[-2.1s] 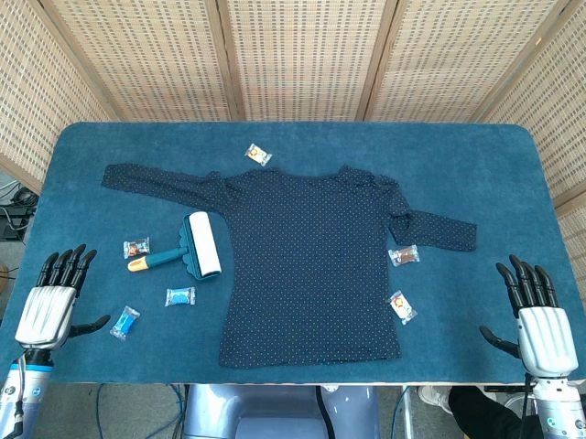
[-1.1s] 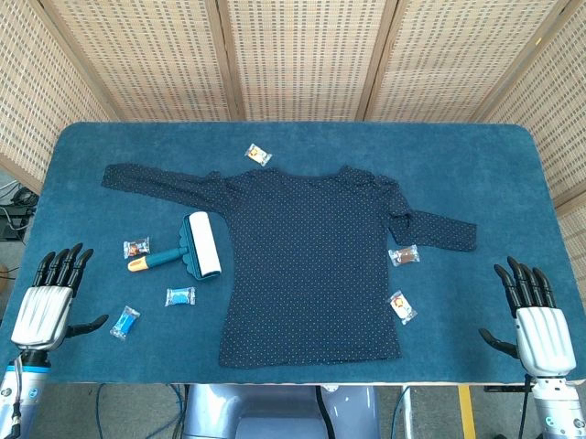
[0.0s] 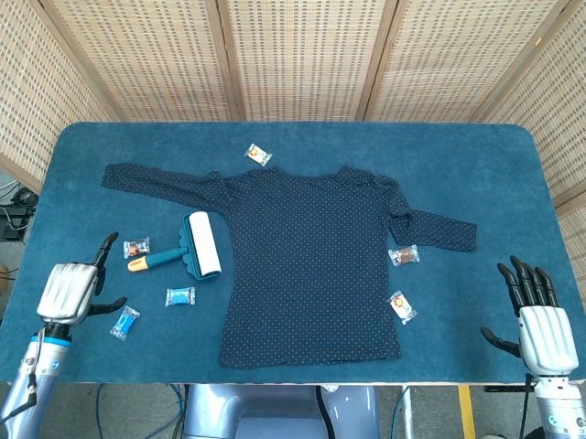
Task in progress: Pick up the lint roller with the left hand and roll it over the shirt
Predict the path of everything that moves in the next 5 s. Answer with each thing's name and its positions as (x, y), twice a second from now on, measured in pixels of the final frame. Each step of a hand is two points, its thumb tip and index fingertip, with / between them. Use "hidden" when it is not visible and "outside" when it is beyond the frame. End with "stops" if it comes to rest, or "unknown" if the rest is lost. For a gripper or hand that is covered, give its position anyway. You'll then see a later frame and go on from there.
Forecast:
teal lint roller with white roll: (188, 249) (188, 249) (188, 249) (188, 249) (188, 249) (188, 249) (188, 247) (189, 239) (205, 242) (226, 244) (239, 248)
left robot hand: (126, 298)/(117, 233) (131, 274)/(129, 249) (144, 266)/(143, 245) (158, 268)/(156, 246) (163, 267)/(160, 247) (169, 267)/(165, 250) (170, 262)/(168, 247) (168, 250)/(170, 233) (182, 248)/(187, 233) (205, 248)/(214, 232) (224, 250)/(231, 236)
right robot hand: (482, 328)/(498, 264) (482, 327)/(500, 263) (484, 325)/(503, 261) (486, 324)/(506, 260) (488, 324)/(510, 260) (488, 325)/(512, 260) (488, 325)/(512, 260) (490, 324)/(515, 259) (495, 322)/(523, 257) (500, 319)/(529, 254) (503, 317)/(533, 253)

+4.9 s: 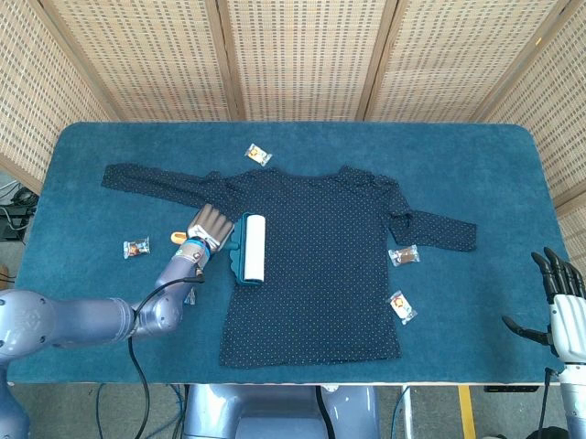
teal lint roller with white roll: (235, 247) (253, 251) (280, 252) (273, 253) (242, 253) (263, 259) (276, 262) (242, 255) (220, 244) (196, 240) (186, 234)
left robot hand: (220, 250)/(227, 235) (241, 253)/(248, 240) (270, 256)/(276, 242) (263, 257)/(270, 243) (232, 256)/(240, 242) (254, 262)/(262, 249) (267, 266)/(275, 252) (232, 258)/(240, 244) (198, 255)/(205, 237) (172, 252)/(181, 224) (163, 250)/(176, 202)
right robot hand: (503, 317)/(532, 253) (505, 316)/(537, 252) (506, 316)/(537, 252) (506, 316)/(537, 252) (503, 318)/(534, 253) (504, 317)/(535, 253) (503, 318)/(533, 253) (499, 320)/(527, 255) (494, 322)/(519, 257) (490, 323)/(514, 259) (484, 326)/(504, 262)

